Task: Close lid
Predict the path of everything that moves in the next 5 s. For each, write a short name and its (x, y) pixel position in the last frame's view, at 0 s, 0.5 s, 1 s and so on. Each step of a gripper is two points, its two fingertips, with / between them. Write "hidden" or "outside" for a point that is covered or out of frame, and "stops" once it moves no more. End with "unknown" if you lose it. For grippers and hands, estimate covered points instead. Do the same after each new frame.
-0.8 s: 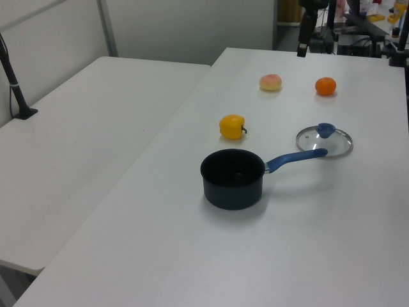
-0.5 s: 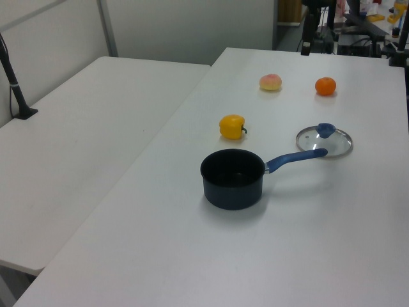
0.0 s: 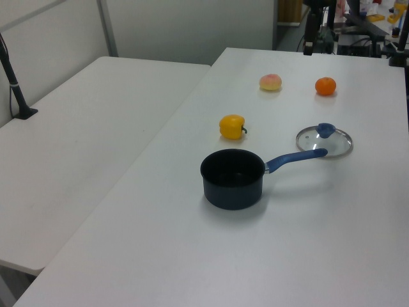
glass lid with blue knob: (324, 141) (324, 141) (324, 141) (324, 141) (324, 141) (324, 141) (324, 141) (322, 135) (300, 105) (271, 108) (251, 134)
gripper: (312, 45)/(307, 55) (322, 48)/(321, 58) (337, 54)/(337, 65) (339, 83)/(337, 97) (332, 102)/(322, 116) (329, 117)/(316, 129) (331, 125)/(319, 139) (327, 132)/(322, 139) (306, 99)/(300, 105) (274, 103)/(269, 109) (247, 135)/(243, 142)

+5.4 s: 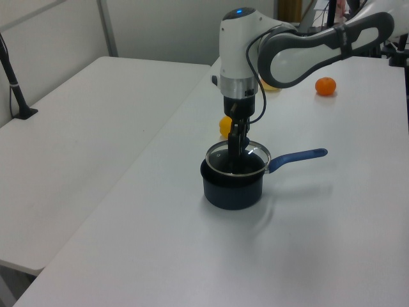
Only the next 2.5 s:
glass lid with blue knob: (238, 157) (234, 162) (230, 166) stops
gripper: (241, 151)/(238, 159) (237, 157)/(233, 165) (232, 161)/(229, 170) (233, 157)/(229, 172) (240, 123)/(234, 142) (302, 63)/(295, 79)

